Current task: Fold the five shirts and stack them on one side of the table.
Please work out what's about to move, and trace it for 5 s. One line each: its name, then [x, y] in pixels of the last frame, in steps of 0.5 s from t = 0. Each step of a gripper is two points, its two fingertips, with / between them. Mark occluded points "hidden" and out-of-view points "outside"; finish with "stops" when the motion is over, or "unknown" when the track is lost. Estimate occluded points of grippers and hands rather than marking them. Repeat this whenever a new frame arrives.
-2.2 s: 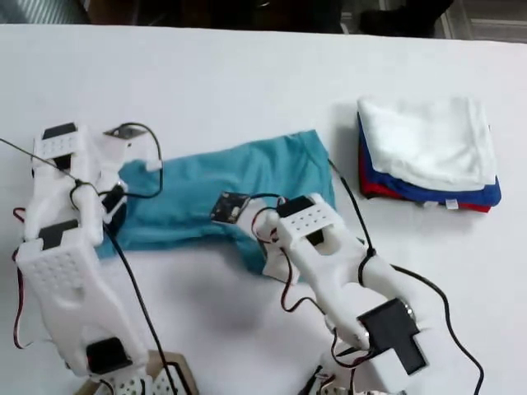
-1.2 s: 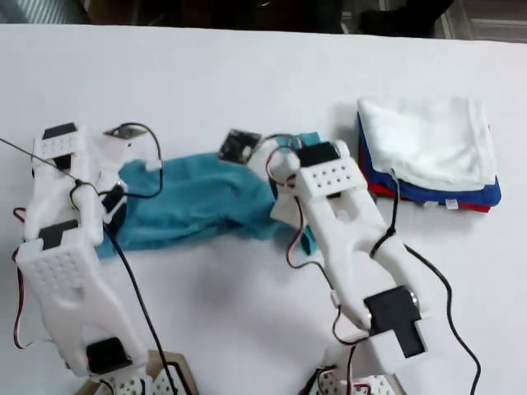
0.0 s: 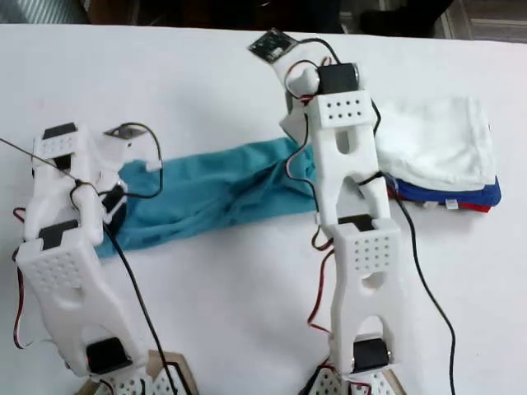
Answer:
teal shirt: [211, 192] [211, 193] [211, 193] [211, 193] [211, 193] [211, 193] [211, 193] [211, 193] [211, 193] [211, 193] [182, 195]
left gripper: [111, 230]/[105, 228] [111, 230]/[105, 228] [111, 230]/[105, 228] [111, 230]/[105, 228] [111, 230]/[105, 228] [111, 230]/[105, 228] [111, 230]/[105, 228] [95, 212]/[83, 203] [107, 210]/[87, 200] [120, 207]/[91, 197] [79, 212]/[65, 208]
right gripper: [295, 143]/[309, 140] [270, 179]/[282, 169] [274, 204]/[284, 195] [299, 182]/[309, 176] [269, 173]/[279, 167] [229, 194]/[237, 188] [226, 186]/[234, 180] [273, 162]/[282, 157] [289, 176]/[298, 171] [306, 190]/[315, 185] [349, 228]/[358, 226]

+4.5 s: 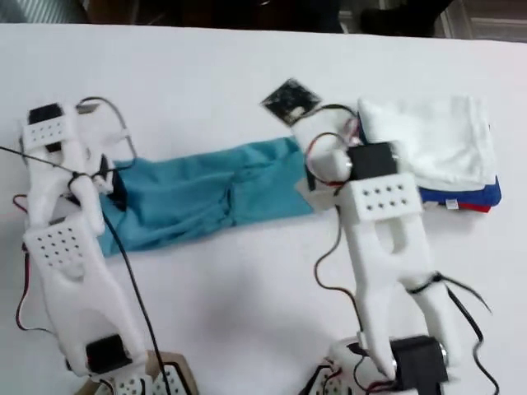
teal shirt: [211, 193] [182, 195] [166, 196] [167, 195] [200, 188] [208, 187] [210, 186] stops
left gripper: [120, 207]/[91, 197] [79, 212]/[65, 208] [80, 205]/[73, 203] [121, 189]/[114, 187] [208, 171]/[201, 168] [232, 162]/[225, 159] [240, 147]/[224, 144] [193, 134]/[172, 132] [121, 152]/[112, 150] [149, 159]/[140, 158] [153, 170]/[144, 168]
right gripper: [306, 190]/[315, 185] [349, 228]/[358, 226] [361, 257]/[370, 255] [354, 275]/[362, 272] [355, 274]/[363, 272] [355, 273]/[364, 271] [356, 272]/[364, 270] [354, 270]/[362, 268] [326, 244]/[335, 240] [262, 189]/[271, 185] [249, 186]/[258, 182]

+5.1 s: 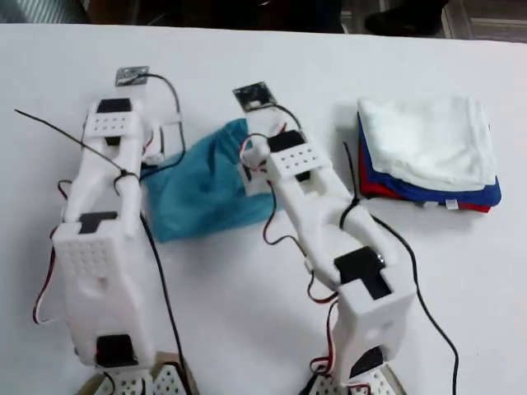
left gripper: [152, 172]/[144, 170] [145, 165]/[137, 163] [142, 165]/[133, 164] [161, 174]/[152, 172] [146, 165]/[137, 164] [137, 165]/[127, 163] [137, 190]/[128, 189] [152, 221]/[143, 219] [172, 230]/[163, 228] [172, 239]/[163, 237] [173, 238]/[164, 237]
right gripper: [249, 188]/[259, 184] [245, 184]/[254, 179] [239, 186]/[248, 182] [244, 212]/[253, 208] [247, 199]/[256, 195] [243, 175]/[254, 171] [233, 151]/[247, 146] stops

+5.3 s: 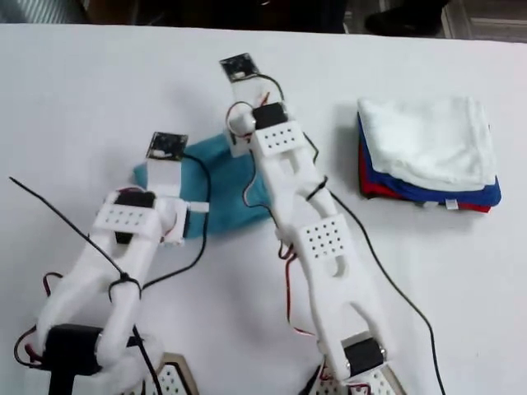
teal shirt: [207, 188] [207, 186] [208, 186] [208, 186] [207, 188] [206, 191] [207, 192] [227, 174] [283, 133] [358, 98] [415, 101]
left gripper: [175, 239]/[166, 238] [174, 240]/[165, 239] [147, 197]/[137, 196] [116, 215]/[107, 214] [105, 219]/[96, 219] [100, 219]/[91, 219] stops
right gripper: [237, 154]/[250, 149] [246, 152]/[260, 147] [248, 152]/[273, 143] [233, 172]/[269, 158] [226, 182]/[261, 167] [225, 186]/[246, 177] [229, 187]/[237, 183] [244, 164]/[251, 161] [298, 133]/[305, 130] [375, 113]/[381, 112] [434, 114]/[441, 115]

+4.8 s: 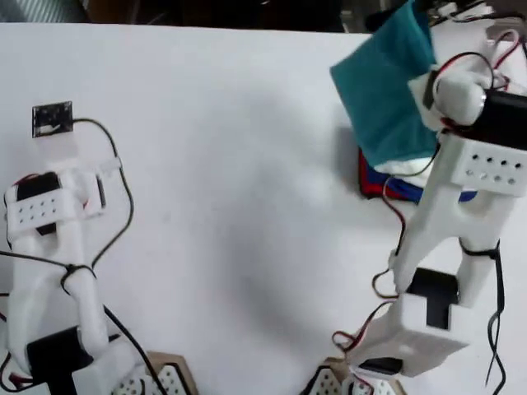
teal shirt: [406, 91] [429, 116] [433, 127] [435, 133] stops
left gripper: [100, 219]/[91, 219] [100, 219]/[91, 219] [100, 219]/[91, 219] [100, 219]/[91, 219] [100, 219]/[91, 219] [100, 219]/[91, 219] [100, 219]/[91, 219] [97, 210]/[88, 210] [103, 228]/[94, 227] [125, 282]/[116, 280] [142, 301]/[133, 299]
right gripper: [421, 109]/[427, 109] [455, 123]/[461, 124] [458, 131]/[468, 134] [443, 141]/[457, 143] [401, 153]/[417, 150] [404, 160]/[419, 158] [439, 165]/[449, 167] [457, 181]/[466, 185] [403, 228]/[412, 229] [355, 269]/[363, 268] [350, 277]/[359, 277]

